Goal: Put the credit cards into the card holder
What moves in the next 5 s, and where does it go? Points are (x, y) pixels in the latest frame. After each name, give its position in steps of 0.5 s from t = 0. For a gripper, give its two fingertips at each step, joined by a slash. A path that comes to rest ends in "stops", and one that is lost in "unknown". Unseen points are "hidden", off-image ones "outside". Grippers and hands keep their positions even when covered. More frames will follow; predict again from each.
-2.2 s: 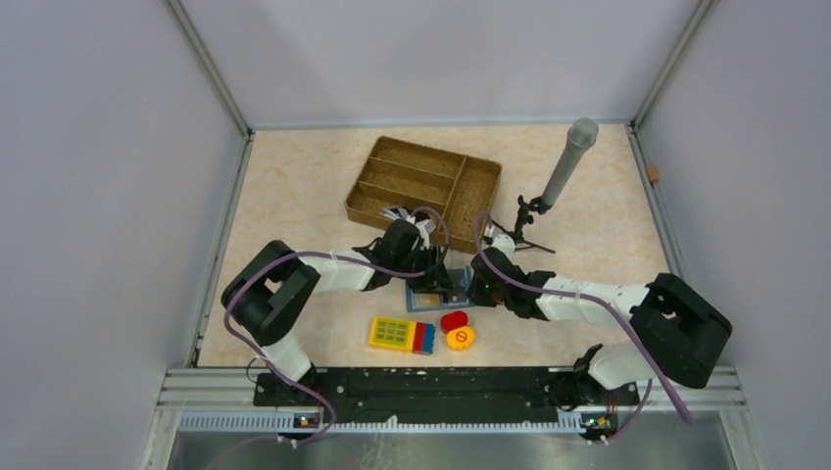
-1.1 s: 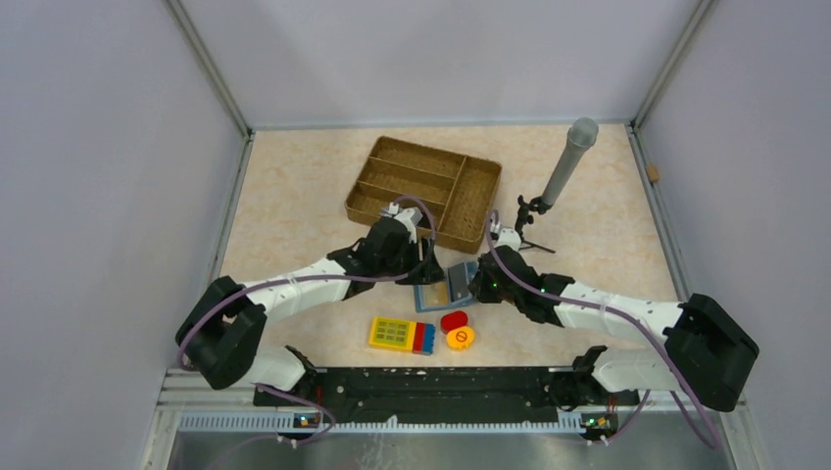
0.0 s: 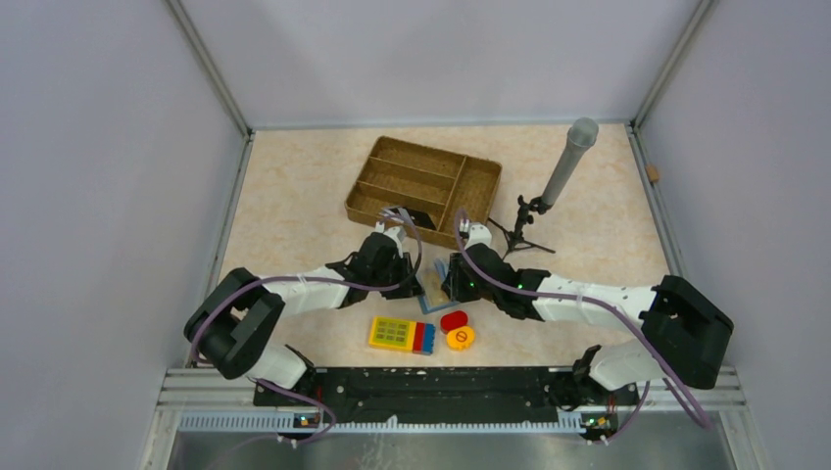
robot's left gripper: (417, 293)/(423, 292) (414, 287)/(421, 286) (392, 280)/(419, 277) (330, 238)/(365, 232) (306, 244)/(344, 238) stops
robot's right gripper: (443, 286)/(449, 284) (444, 284)/(455, 283) (471, 288)/(495, 287) (418, 246)/(450, 230) (393, 232)/(419, 211) (396, 236)/(418, 215) (393, 236)/(411, 217) (393, 231)/(406, 217) (393, 235)/(412, 215) (392, 237)/(406, 219) (391, 237)/(403, 223)

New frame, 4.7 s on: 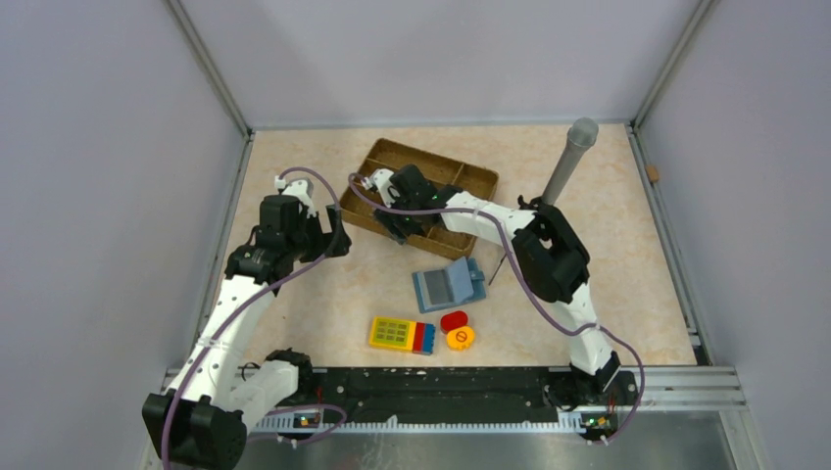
black credit card: hidden hidden (405, 225) (413, 223) (422, 222) (432, 233) (435, 295) (436, 307) (435, 293) (448, 283) (454, 282)
robot's left gripper: (312, 247)/(348, 241) (312, 247)/(348, 241) (313, 247)/(349, 241) (313, 247)/(349, 241) (323, 245)/(357, 243) (380, 253)/(402, 265) (425, 291)/(433, 302) (437, 311)/(437, 311) (439, 291)/(439, 291) (430, 284)/(442, 287) (404, 295)/(425, 291)
robot's right gripper: (391, 237)/(404, 221) (391, 236)/(400, 224) (388, 232)/(393, 225) (394, 223)/(395, 221) (416, 201)/(416, 201) (437, 224)/(437, 224) (442, 290)/(442, 290) (440, 290)/(448, 277) (442, 293)/(447, 289) (450, 278)/(450, 278) (456, 279)/(456, 279)

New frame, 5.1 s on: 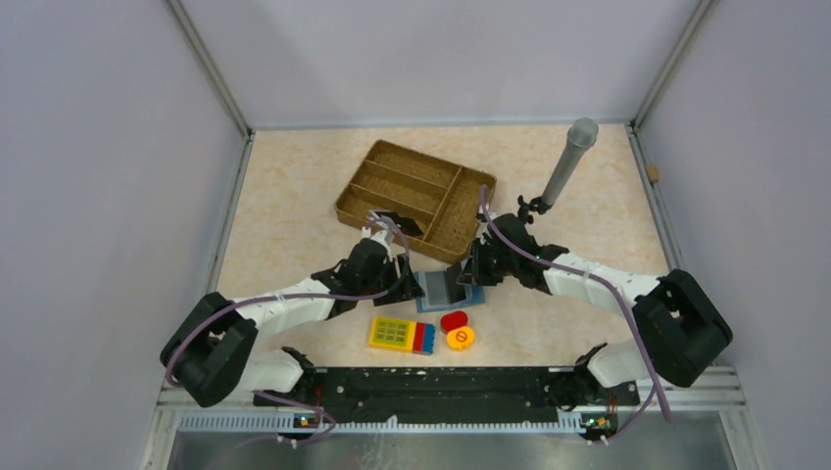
robot's left gripper: (404, 297)/(423, 293) (412, 292)/(427, 289) (417, 289)/(424, 288) (419, 287)/(424, 286) stops

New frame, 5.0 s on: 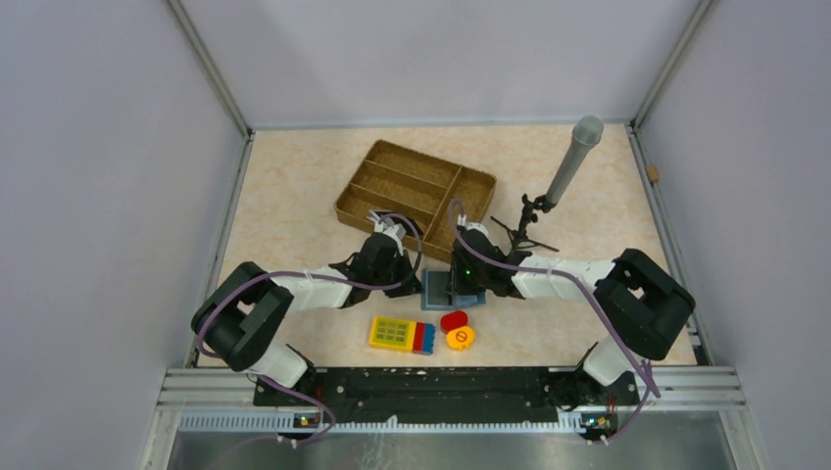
blue card holder: (453, 288) (452, 290) (454, 290) (453, 285) (452, 281) (451, 278) (458, 278) (468, 280) stops
robot's left gripper: (424, 289)/(424, 289) (421, 290)/(423, 290) (416, 286)/(431, 284) (416, 294)/(436, 290) (420, 291)/(441, 285) (428, 290)/(447, 285) (444, 282)/(462, 280) (464, 285)/(482, 284) (458, 282)/(477, 282) (458, 283)/(477, 284) (464, 279)/(481, 279)
robot's right gripper: (446, 288)/(449, 288) (437, 285)/(451, 284) (476, 288)/(501, 291) (476, 298)/(492, 302) (482, 299)/(482, 299) (475, 294)/(475, 294) (478, 296)/(481, 297) (485, 294)/(507, 301) (473, 290)/(493, 294) (470, 285)/(491, 289) (476, 281)/(498, 286)

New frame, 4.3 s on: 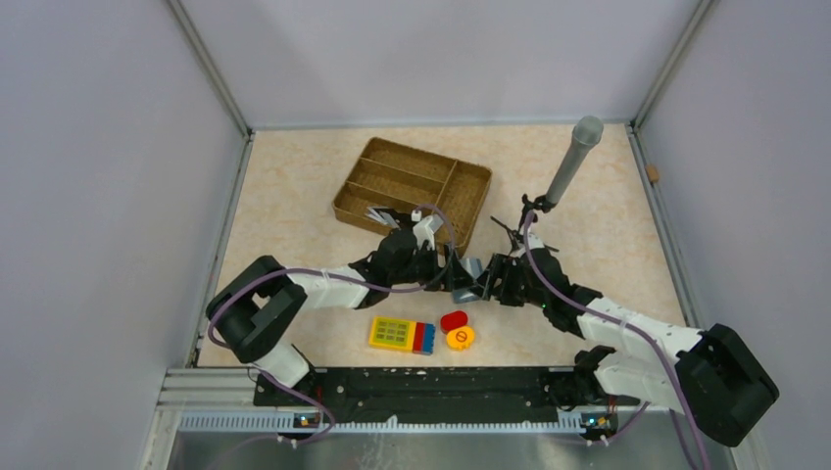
blue card holder: (467, 280) (470, 280) (472, 279) (474, 278) (474, 278) (471, 275) (472, 265) (467, 258) (460, 259) (454, 266) (454, 289)
robot's left gripper: (458, 283)/(477, 283) (462, 281)/(480, 281) (470, 273)/(487, 273) (466, 268)/(483, 267) (466, 269)/(484, 267) (466, 269)/(483, 267) (446, 259)/(467, 261) (440, 255)/(459, 255) (453, 255)/(460, 254) (456, 260)/(456, 260) (454, 289)/(455, 289)
robot's right gripper: (469, 286)/(489, 290) (473, 282)/(495, 287) (484, 279)/(506, 285) (480, 284)/(496, 287) (481, 285)/(492, 287) (479, 282)/(480, 283) (483, 277)/(484, 277) (480, 270)/(480, 270) (476, 269)/(476, 269) (476, 269)/(486, 266) (488, 271)/(512, 267)

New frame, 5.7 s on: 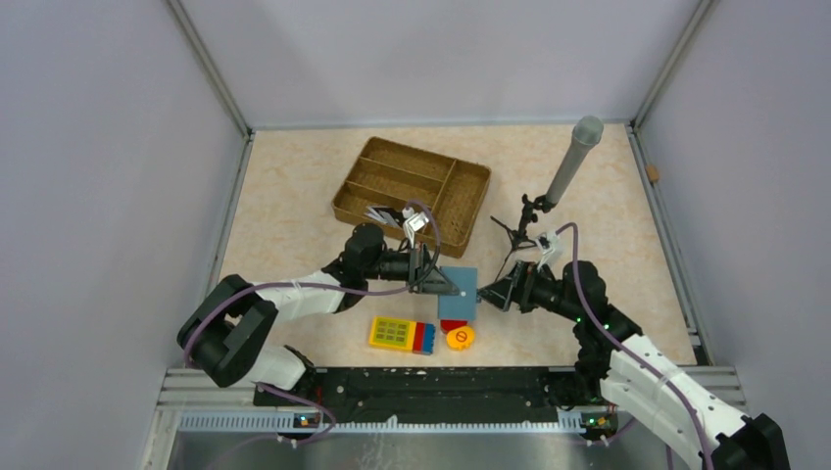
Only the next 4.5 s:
blue card holder: (457, 293) (459, 283) (480, 285) (481, 285) (479, 292) stops
robot's left gripper: (458, 290)/(459, 290) (459, 281)/(459, 281) (480, 281)/(481, 281) (479, 281)/(480, 281) (477, 290)/(478, 289) stops
robot's right gripper: (478, 290)/(495, 289) (498, 300)/(525, 304) (508, 286)/(529, 290) (503, 292)/(515, 295) (497, 293)/(511, 295) (486, 288)/(502, 287) (482, 283)/(496, 280) (487, 284)/(495, 282) stops

